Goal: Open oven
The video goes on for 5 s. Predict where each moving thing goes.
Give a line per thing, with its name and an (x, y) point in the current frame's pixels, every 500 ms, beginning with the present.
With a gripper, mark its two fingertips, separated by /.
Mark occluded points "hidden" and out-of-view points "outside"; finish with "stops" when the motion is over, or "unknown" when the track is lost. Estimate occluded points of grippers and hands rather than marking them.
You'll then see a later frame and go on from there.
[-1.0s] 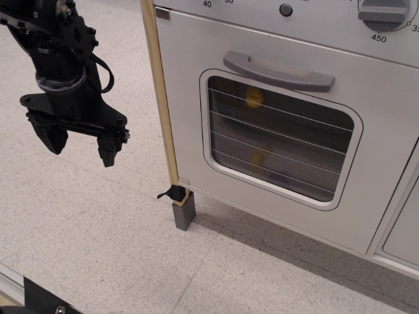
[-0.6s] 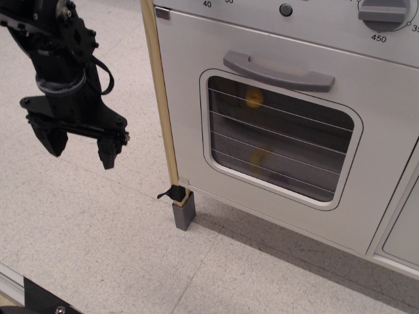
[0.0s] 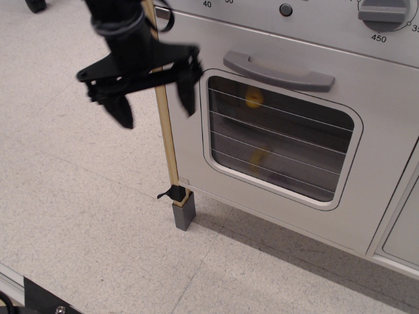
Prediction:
white oven door with window and grey handle: (287, 132) (287, 132) (287, 132) (287, 133) (287, 135) (271, 156) (250, 175) stops
black two-finger gripper: (130, 128)/(191, 116) (188, 115)/(231, 88) (247, 103)/(272, 61) (248, 108)/(272, 67) (248, 114)/(273, 73) (216, 134)/(249, 94) (177, 143)/(221, 109) (147, 131)/(199, 101) (198, 109)/(253, 71) (260, 148)/(311, 110) (244, 170)/(299, 133)

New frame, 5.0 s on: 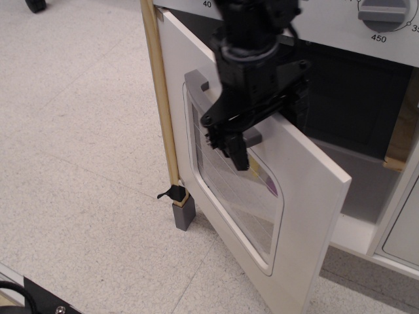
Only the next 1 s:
white oven door with window and grey handle: (248, 176) (218, 189) (148, 191)
black two-finger gripper: (244, 170)/(299, 133) (180, 176)/(248, 151) (78, 172)/(145, 170)

